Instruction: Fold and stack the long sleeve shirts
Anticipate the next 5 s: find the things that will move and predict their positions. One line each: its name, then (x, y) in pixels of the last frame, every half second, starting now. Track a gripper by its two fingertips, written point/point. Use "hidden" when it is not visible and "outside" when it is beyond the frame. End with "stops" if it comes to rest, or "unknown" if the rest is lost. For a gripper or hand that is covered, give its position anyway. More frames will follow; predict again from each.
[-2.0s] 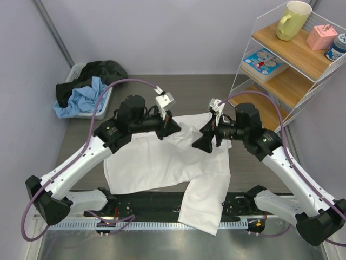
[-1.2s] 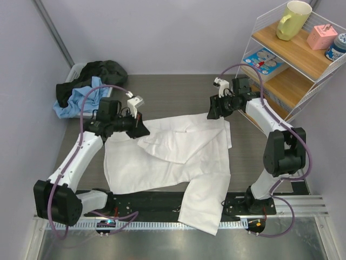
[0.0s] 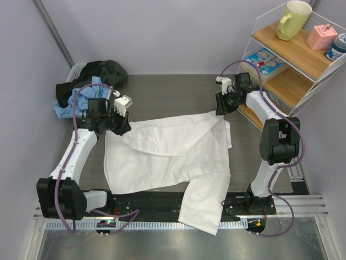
white long sleeve shirt: (175, 163) (175, 163) (175, 163) (175, 163) (175, 163) (176, 163) (176, 163) (176, 163) (176, 150) (176, 147) (176, 147)
robot's left gripper: (131, 128)/(131, 128) (119, 128)/(127, 135) (122, 124)/(130, 131) (124, 128)/(131, 136) (122, 128)/(130, 135) (119, 130)/(127, 137) (119, 128)/(128, 135) (122, 132)/(130, 139) (123, 122)/(131, 128) (131, 127)/(138, 136) (179, 184)/(172, 200)
robot's right gripper: (216, 114)/(221, 112) (223, 110)/(228, 108) (231, 123)/(234, 122) (227, 131)/(232, 130) (227, 132)/(227, 132) (237, 131)/(237, 131) (238, 127)/(241, 126) (225, 131)/(230, 129) (223, 127)/(227, 125) (225, 125)/(232, 119) (219, 157)/(222, 150)

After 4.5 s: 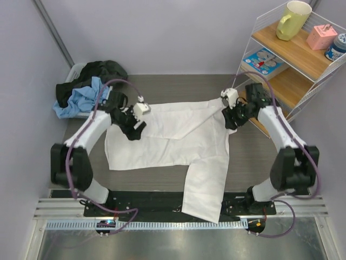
white long sleeve shirt: (176, 147) (176, 147) (176, 147) (175, 148) (173, 143) (171, 136) stops
robot's left gripper: (134, 128)/(141, 139) (180, 186)/(173, 201) (192, 199)/(183, 212) (189, 206)/(188, 208) (194, 146)/(194, 147) (171, 138)/(175, 146) (164, 139)/(168, 148) (136, 136)/(143, 144) (124, 143)/(130, 152) (120, 152)/(124, 162) (117, 159)/(119, 168)
robot's right gripper: (226, 127)/(232, 121) (218, 156)/(222, 150) (220, 144)/(225, 139) (222, 143)/(227, 138) (225, 131)/(231, 126) (224, 138)/(231, 133) (214, 140)/(219, 136) (210, 141)/(216, 137) (212, 142)/(212, 141) (213, 142)/(213, 142) (215, 149)/(215, 149)

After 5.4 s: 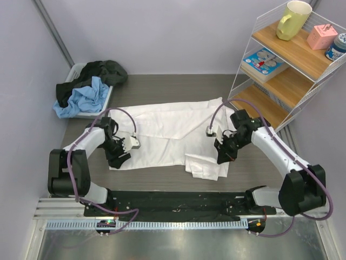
white long sleeve shirt: (172, 137) (172, 137) (172, 136) (172, 132) (172, 128) (172, 125) (172, 121) (171, 121) (169, 122) (167, 123) (166, 124)
robot's left gripper: (117, 159)/(119, 168) (117, 165)/(117, 174) (116, 168)/(116, 168) (115, 148)/(115, 148) (113, 134)/(113, 134) (113, 130)/(113, 130) (112, 129)/(112, 129) (111, 128)/(111, 128) (106, 125)/(113, 130) (110, 131)/(119, 138) (110, 138)/(117, 143)
robot's right gripper: (218, 162)/(218, 162) (219, 162)/(219, 162) (218, 155)/(218, 155) (214, 125)/(214, 125) (211, 93)/(211, 93) (209, 84)/(209, 84) (207, 83)/(207, 83) (204, 87)/(204, 87) (206, 94)/(214, 84) (215, 136)/(222, 131) (219, 143)/(219, 143)

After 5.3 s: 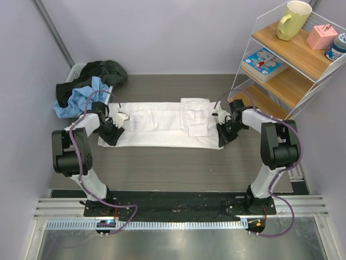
white long sleeve shirt: (165, 124) (168, 135) (170, 138) stops
robot's left gripper: (110, 140)/(116, 145) (111, 156)/(119, 164) (117, 130)/(127, 140) (119, 129)/(129, 139) (120, 131)/(130, 141) (120, 132)/(130, 142) (120, 131)/(131, 139) (127, 120)/(140, 122) (129, 130)/(141, 127) (133, 136)/(141, 133) (140, 136)/(145, 134)
robot's right gripper: (220, 146)/(220, 146) (227, 157)/(232, 154) (215, 139)/(218, 136) (207, 146)/(213, 139) (205, 150)/(209, 136) (204, 143)/(207, 135) (201, 128)/(201, 127) (182, 126)/(182, 126) (160, 134)/(160, 134) (155, 131)/(164, 129) (188, 127)/(197, 123)

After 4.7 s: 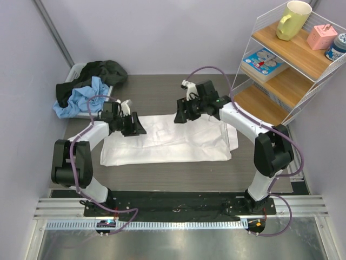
white long sleeve shirt: (170, 138) (170, 138) (170, 138) (170, 138) (170, 138) (169, 139) (169, 139) (169, 139) (168, 138) (166, 137) (162, 137)
robot's left gripper: (139, 134)/(146, 132) (141, 137)/(146, 136) (140, 142)/(145, 141) (145, 140)/(145, 140) (139, 140)/(139, 140) (133, 124)/(133, 124) (126, 131)/(126, 131) (116, 136)/(123, 136) (109, 123)/(125, 127) (120, 120)/(133, 126) (121, 131)/(131, 139)
robot's right gripper: (174, 122)/(183, 119) (192, 133)/(200, 129) (192, 134)/(201, 131) (193, 134)/(202, 131) (204, 128)/(213, 125) (206, 133)/(215, 128) (209, 136)/(215, 133) (210, 140)/(213, 139) (214, 140)/(216, 139) (213, 134)/(216, 133) (213, 138)/(215, 137)

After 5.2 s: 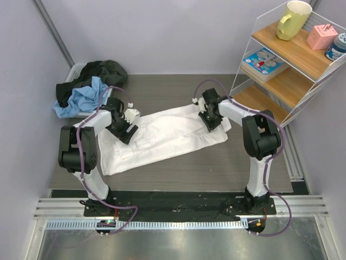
white long sleeve shirt: (161, 136) (161, 125) (161, 125) (178, 132) (186, 135) (186, 135) (186, 134) (186, 132) (185, 128) stops
robot's left gripper: (118, 134)/(128, 143) (117, 137)/(127, 146) (126, 146)/(132, 156) (158, 164)/(160, 175) (162, 144)/(169, 155) (149, 138)/(157, 146) (145, 112)/(156, 126) (163, 132)/(171, 143) (160, 129)/(168, 140) (156, 125)/(164, 137) (158, 170)/(156, 183)
robot's right gripper: (210, 131)/(212, 130) (198, 93)/(201, 90) (201, 73)/(206, 70) (207, 95)/(212, 93) (200, 111)/(204, 109) (197, 107)/(200, 105) (198, 85)/(210, 76) (201, 135)/(208, 129) (201, 129)/(207, 122) (200, 123)/(208, 114) (211, 177)/(209, 167)

